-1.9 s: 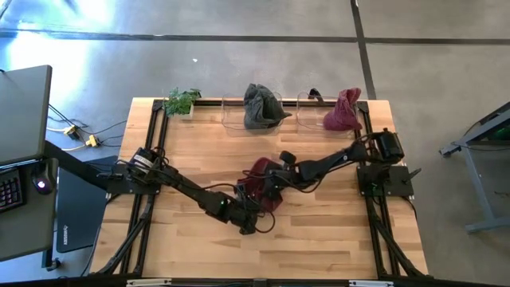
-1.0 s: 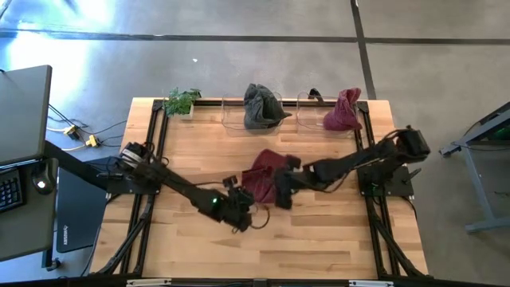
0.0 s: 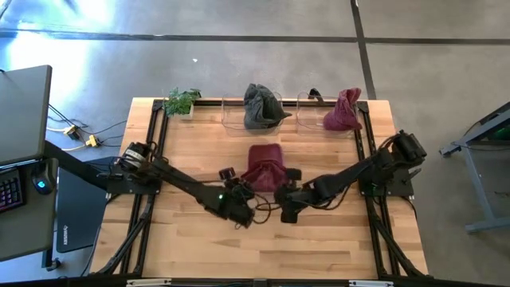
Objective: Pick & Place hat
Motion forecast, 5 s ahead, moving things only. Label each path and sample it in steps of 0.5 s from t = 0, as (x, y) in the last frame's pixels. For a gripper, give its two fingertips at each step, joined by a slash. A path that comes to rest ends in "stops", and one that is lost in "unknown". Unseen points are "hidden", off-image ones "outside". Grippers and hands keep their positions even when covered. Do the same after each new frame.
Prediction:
maroon beanie hat: (265, 168) (266, 178) (267, 189) (271, 191) (276, 192) (280, 194) (280, 192) (278, 190) stops
robot's left gripper: (243, 181)/(245, 187) (217, 179)/(218, 182) (218, 181)/(218, 181) (246, 211)/(246, 215) (270, 216)/(267, 227) (279, 199)/(280, 212) (278, 204)/(278, 208) (275, 200)/(275, 202) stops
robot's right gripper: (278, 195)/(278, 193) (267, 191)/(266, 182) (269, 199)/(269, 197) (277, 222)/(277, 221) (285, 211)/(284, 209) (285, 209)/(284, 207) (284, 207)/(283, 203) (292, 197)/(292, 189) (282, 225)/(281, 214) (273, 213)/(277, 204) (279, 201)/(280, 200)

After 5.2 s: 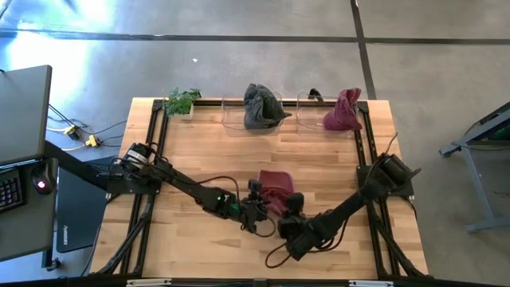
maroon beanie hat: (277, 191) (280, 209) (281, 211) (285, 213) (287, 211) (285, 205) (284, 200) (286, 201) (288, 202) (288, 205) (288, 209)
robot's left gripper: (270, 201)/(270, 203) (267, 223)/(266, 224) (265, 218)/(264, 220) (265, 215)/(265, 217) (261, 210)/(261, 212) (264, 220)/(263, 222) (256, 212)/(256, 214) (246, 203)/(246, 205) (256, 213)/(255, 216) (272, 238)/(270, 241) (276, 225)/(272, 234)
robot's right gripper: (281, 213)/(281, 212) (278, 238)/(276, 234) (286, 233)/(284, 224) (286, 238)/(287, 229) (292, 243)/(292, 242) (296, 226)/(294, 218) (281, 234)/(281, 222) (274, 221)/(274, 213) (283, 224)/(283, 223) (286, 231)/(286, 231) (286, 231)/(286, 231)

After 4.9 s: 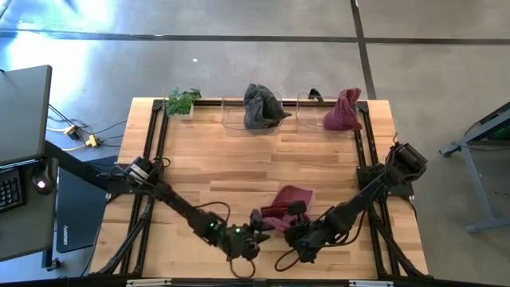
maroon beanie hat: (288, 208) (288, 210) (290, 212) (292, 212) (293, 212) (292, 212) (294, 202) (324, 132) (330, 104) (320, 104) (325, 108)
robot's left gripper: (275, 226)/(272, 234) (276, 226)/(274, 232) (271, 243)/(271, 244) (274, 230)/(274, 230) (275, 229)/(275, 229) (273, 227)/(273, 228) (243, 192)/(243, 194) stops
robot's right gripper: (286, 231)/(286, 231) (286, 232)/(286, 231) (287, 234)/(287, 233) (293, 251)/(289, 236) (288, 243)/(287, 233) (286, 241)/(286, 240) (291, 230)/(291, 228) (319, 137)/(320, 136) (333, 96)/(334, 96) (319, 90)/(319, 89) (324, 93)/(324, 92)

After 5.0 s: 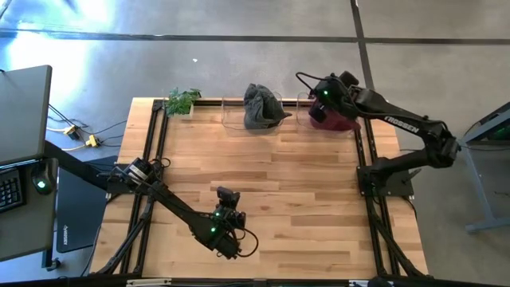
robot's left gripper: (239, 193)/(239, 195) (239, 193)/(239, 195) (239, 193)/(239, 195) (240, 194)/(240, 196) (240, 194)/(240, 196) (240, 195)/(240, 197) (270, 225)/(270, 227) (259, 175)/(259, 175) (208, 155)/(208, 155) (199, 153)/(199, 153) (199, 157)/(199, 157)
robot's right gripper: (324, 93)/(324, 92) (328, 101)/(329, 99) (339, 103)/(342, 100) (319, 108)/(324, 103) (333, 104)/(333, 104) (326, 112)/(327, 112) (313, 169)/(313, 169) (313, 174)/(313, 174) (313, 174)/(313, 173) (332, 154)/(332, 153) (325, 168)/(325, 168)

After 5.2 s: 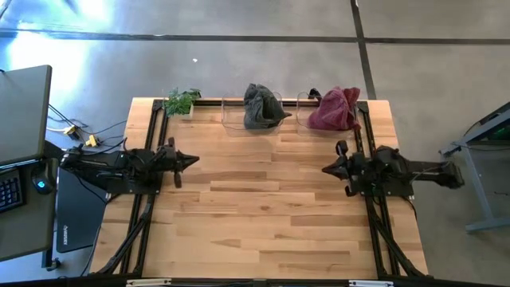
robot's left gripper: (199, 158)/(199, 158) (201, 165)/(201, 165) (199, 167)/(199, 167) (202, 171)/(202, 171) (203, 166)/(203, 166) (203, 166)/(203, 166) (202, 162)/(202, 162) (203, 154)/(203, 154) (202, 169)/(202, 169) stops
robot's right gripper: (323, 170)/(323, 170) (321, 168)/(321, 168) (321, 169)/(321, 169) (320, 164)/(320, 164) (320, 161)/(320, 161) stops

